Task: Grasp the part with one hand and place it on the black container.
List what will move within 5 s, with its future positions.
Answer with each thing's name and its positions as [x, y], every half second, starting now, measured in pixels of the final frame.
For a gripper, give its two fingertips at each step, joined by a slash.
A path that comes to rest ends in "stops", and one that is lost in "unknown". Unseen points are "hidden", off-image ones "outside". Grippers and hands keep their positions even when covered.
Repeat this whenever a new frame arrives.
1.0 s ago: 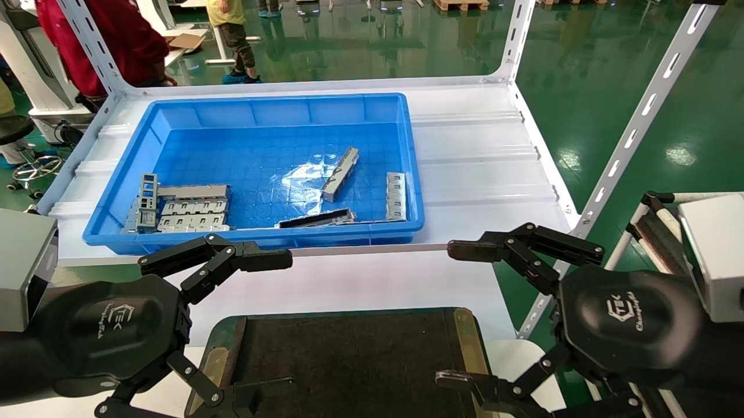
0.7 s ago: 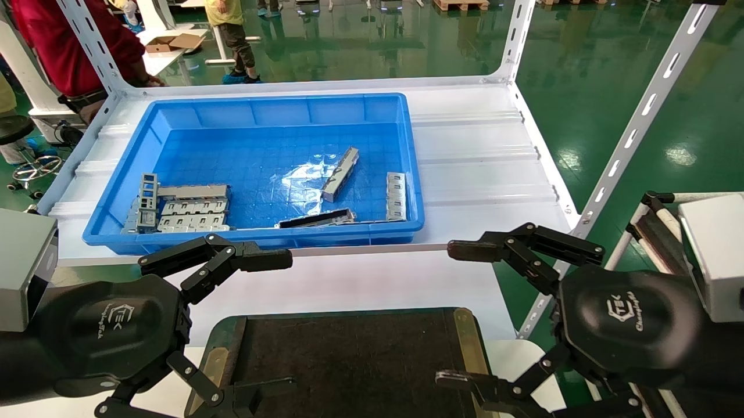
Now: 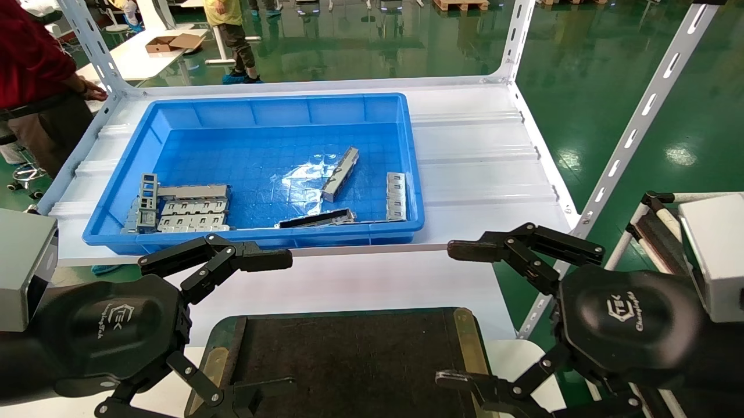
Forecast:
gray metal bracket: [341, 173] [341, 173] [341, 173] [341, 173] [341, 173] [341, 173] [341, 173] [341, 173] [342, 173] [342, 158] [349, 122]
robot's left gripper: [277, 376]/[276, 273] [287, 352]/[281, 260] [314, 266]/[294, 207] [335, 195]/[306, 156] [347, 171]/[317, 141] [349, 174]/[318, 148] [346, 182]/[315, 160] [347, 185]/[321, 167] [345, 181]/[330, 172] [340, 171]/[334, 167] [344, 137]/[338, 133]
robot's right gripper: [447, 378]/[447, 247] [447, 378]/[447, 247] [447, 378]/[447, 247] [447, 378]/[447, 247] [447, 378]/[447, 247] [447, 378]/[447, 247] [446, 377]/[446, 248] [437, 362]/[439, 256] [425, 332]/[427, 277] [422, 311]/[422, 296] [421, 306]/[422, 300]

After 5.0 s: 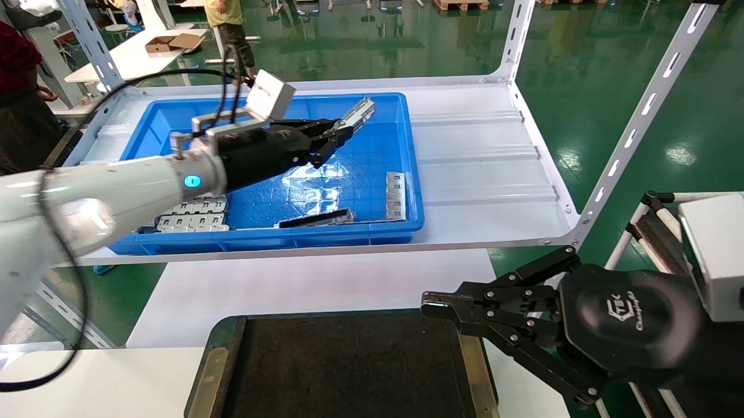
gray metal bracket: [349, 122] [365, 157] [382, 254] [383, 338] [372, 351] [357, 338] [352, 339] [350, 342] [350, 344] stops
robot's left gripper: [344, 137]/[338, 133] [353, 162]/[348, 156] [366, 258]/[363, 250] [380, 365]/[375, 358] [372, 358]/[366, 355] [359, 341]/[353, 340] [354, 342]/[348, 343] [352, 346]/[346, 346] [351, 349]/[345, 350] [355, 351]/[345, 352] [360, 351]/[338, 352]
robot's right gripper: [421, 306]/[422, 300] [421, 306]/[422, 300] [421, 306]/[422, 300] [421, 306]/[422, 300] [421, 306]/[422, 300] [421, 306]/[422, 300] [421, 306]/[422, 300] [421, 306]/[422, 300] [421, 306]/[422, 300] [422, 316]/[423, 291] [429, 344]/[431, 269]

